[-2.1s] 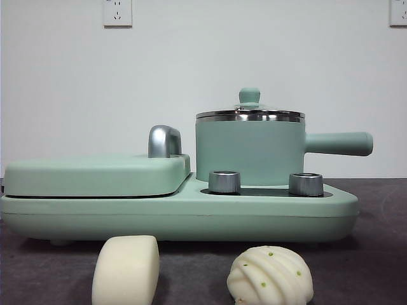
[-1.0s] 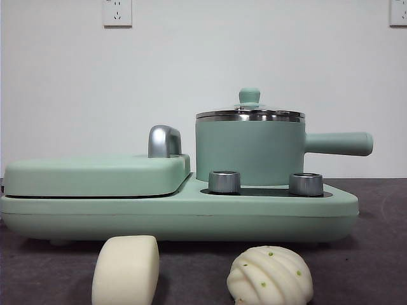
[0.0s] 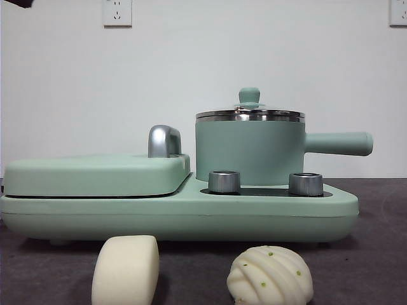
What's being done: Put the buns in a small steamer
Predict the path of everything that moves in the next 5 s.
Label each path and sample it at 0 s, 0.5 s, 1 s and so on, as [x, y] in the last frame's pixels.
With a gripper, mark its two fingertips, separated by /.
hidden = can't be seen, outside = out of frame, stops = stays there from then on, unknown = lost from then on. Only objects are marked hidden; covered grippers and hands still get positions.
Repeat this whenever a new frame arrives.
glass lid with green knob: [250, 107] [250, 107] [250, 107] [250, 107] [250, 107] [250, 107] [250, 107] [250, 107] [228, 80] [162, 51] [98, 22]
left gripper: [29, 6]/[33, 1] [35, 5]/[38, 1] [111, 12]/[114, 9] [194, 47]/[220, 29] [240, 73]/[269, 59] [242, 102]/[270, 95] [251, 101]/[266, 98] [251, 101]/[266, 98] [231, 67]/[245, 64] [167, 34]/[181, 31] [105, 6]/[121, 5]
right gripper: outside [365, 1]/[383, 2] [380, 1]/[385, 4] [382, 1]/[385, 6] [382, 1]/[385, 6] [382, 1]/[385, 6] [382, 1]/[385, 6] [382, 1]/[385, 6] [382, 1]/[385, 6] [369, 0]/[373, 5] [272, 1]/[283, 20]

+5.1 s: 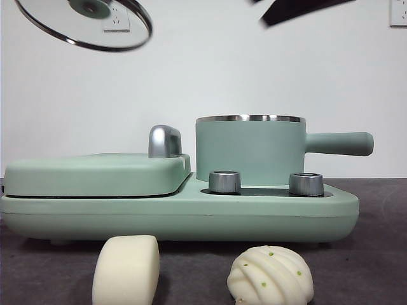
glass lid with green knob: [85, 16] [64, 3] stops
plain white bun: [126, 273] [126, 273] [126, 273] [126, 273] [127, 273] [182, 107] [250, 33] [257, 66] [243, 112] hidden hidden
right gripper: [252, 1]/[265, 24] [158, 109]/[186, 117] [90, 219]/[139, 199] [90, 280]/[138, 251] [104, 299]/[137, 268] [158, 104]/[209, 103] [228, 28]/[272, 39] [238, 65]/[274, 68] [226, 112]/[254, 113] [216, 128]/[246, 128] [208, 60]/[241, 64]

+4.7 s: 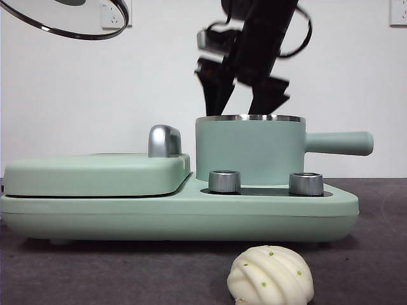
twisted bun with green specks: [270, 278] [270, 278] [270, 278] [270, 278] [270, 278] [270, 278] [273, 196] [290, 56] [276, 26] [263, 79] [261, 117]
right gripper: [211, 130]/[243, 131] [207, 0]/[240, 8] outside [195, 47]/[246, 75] [235, 209]/[283, 196] [245, 267]/[289, 243] [252, 190]/[298, 179] [268, 41]/[319, 48] [258, 18]/[297, 18] [249, 74]/[276, 73] [243, 116]/[268, 115]

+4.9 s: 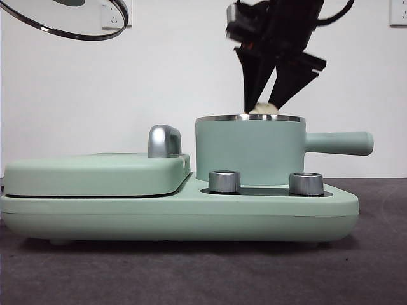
glass lid with green knob: [61, 4] [61, 4] [60, 5] [65, 9] [107, 19] [196, 46] [236, 73] [248, 89] [248, 100] [249, 102] [250, 107]
left gripper: outside outside outside outside [114, 2]/[133, 1] [198, 27]/[215, 24] [237, 59]/[252, 56] [248, 77]/[264, 74] [248, 91]/[263, 88] [249, 94]/[265, 90] [250, 99]/[266, 96]
right gripper: [246, 112]/[270, 111] [235, 125]/[264, 126] [243, 84]/[277, 89] [266, 51]/[305, 58] [344, 36]/[388, 44] outside outside outside [395, 4]/[406, 16] stops

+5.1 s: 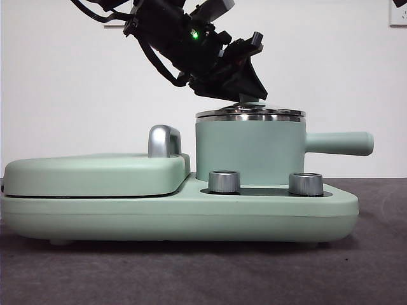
left gripper: [251, 100]/[266, 97] [251, 101]/[266, 98] [250, 101]/[266, 98] [243, 100]/[265, 95] [165, 69]/[187, 51] [105, 67]/[130, 45] [41, 112]/[69, 89] [44, 106]/[57, 93] [45, 104]/[51, 97] [45, 95]/[50, 88] [19, 72]/[24, 65]
right gripper: [397, 6]/[406, 19] [397, 6]/[406, 19] [398, 9]/[406, 22] [404, 16]/[406, 33] [397, 13]/[406, 37] [358, 48]/[401, 81] [302, 78]/[344, 110] [303, 85]/[323, 101] [299, 79]/[307, 86] stops

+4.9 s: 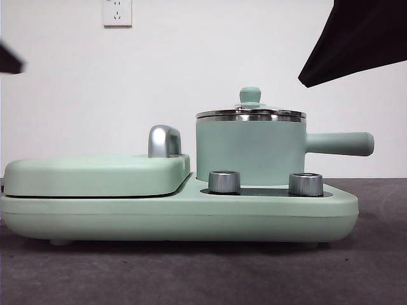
right gripper: [300, 79]/[307, 86] [300, 79]/[307, 86] [300, 79]/[307, 86] [302, 78]/[310, 85] [343, 59]/[349, 65] outside outside outside outside outside outside

